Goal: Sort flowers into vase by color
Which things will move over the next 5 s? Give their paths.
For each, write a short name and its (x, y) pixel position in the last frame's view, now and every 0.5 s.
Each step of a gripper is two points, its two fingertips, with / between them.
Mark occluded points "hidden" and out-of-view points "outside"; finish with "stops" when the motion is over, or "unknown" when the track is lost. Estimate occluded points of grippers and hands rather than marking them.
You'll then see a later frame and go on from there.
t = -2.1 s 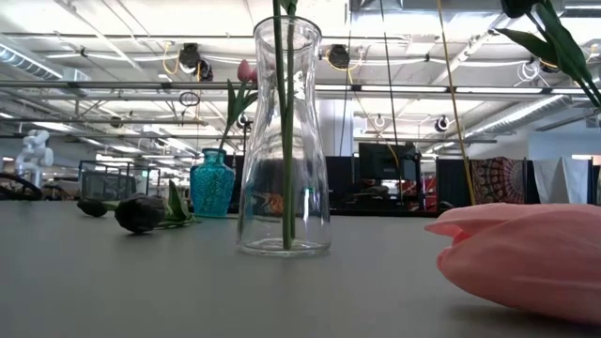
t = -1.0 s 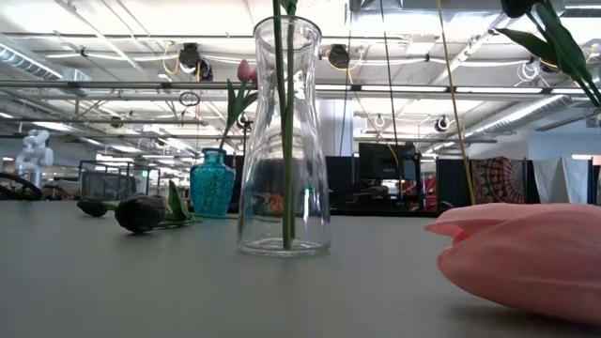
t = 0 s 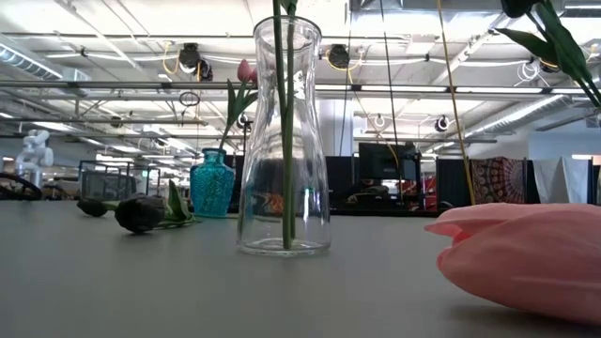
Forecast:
long-stemmed flower: hidden hidden hidden (285, 17) (287, 22) (283, 37) (272, 58) (279, 78) (279, 106) (277, 118) (276, 118)

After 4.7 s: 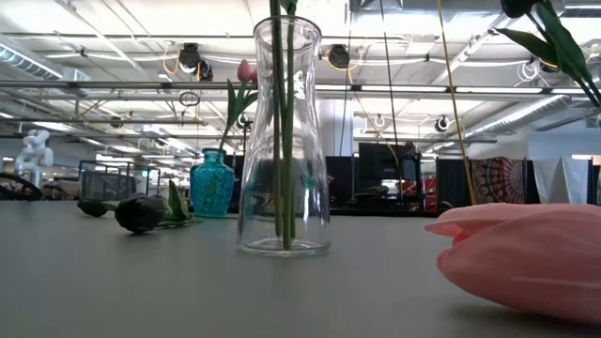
robot's left gripper: outside outside outside outside (155, 49)/(161, 46) (135, 84)/(138, 83) (145, 120)/(156, 121) (141, 136)/(157, 136) (155, 162)/(170, 162) (150, 185)/(166, 186) (160, 194)/(176, 193)

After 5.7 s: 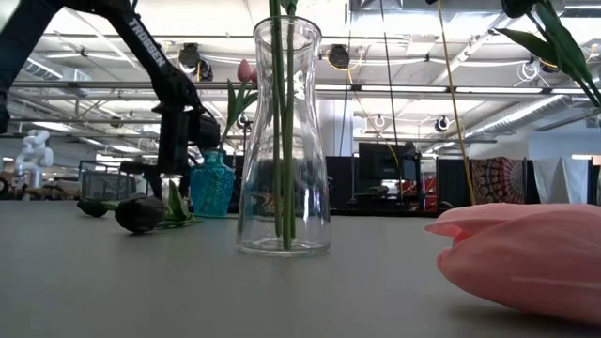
dark tulip with broad green leaves: (131, 208) (131, 208) (122, 207) (119, 203) (127, 188) (129, 186) (125, 196) (120, 207) stops
long-stemmed flower: (160, 207) (160, 207) (160, 205) (162, 198) (166, 169) (174, 120) (184, 67) (195, 13) (258, 14) (320, 15) hidden
robot's left gripper: (155, 206)/(171, 207) (152, 206)/(167, 207) (157, 207)/(162, 207) (160, 199)/(162, 200) (169, 160)/(171, 160) (165, 114)/(167, 113) (166, 63)/(167, 62) outside outside outside outside

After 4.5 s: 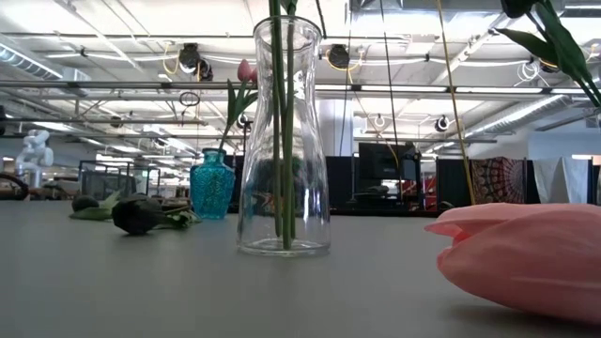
long-stemmed flower: (320, 15) hidden hidden hidden hidden hidden hidden hidden hidden hidden (254, 13)

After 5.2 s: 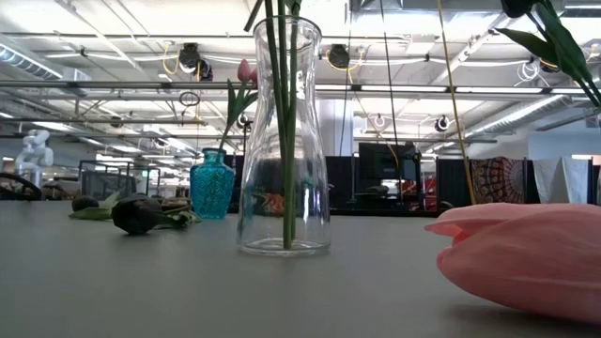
long-stemmed flower: (254, 13) (254, 12) (257, 8) (284, 9) (305, 11) (303, 19) (296, 28) (289, 38) (283, 78) (276, 118) (276, 118)

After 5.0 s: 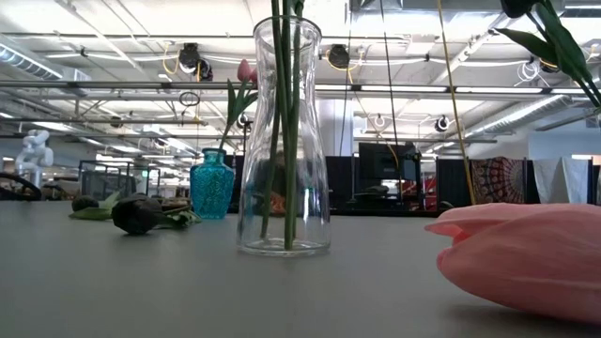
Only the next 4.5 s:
robot's left gripper: outside outside outside (140, 21)/(163, 15) (43, 94)/(71, 102) (84, 142)/(109, 147) (86, 187)/(112, 190) (89, 204)/(114, 205) (95, 208)/(118, 208) (83, 205)/(107, 207)

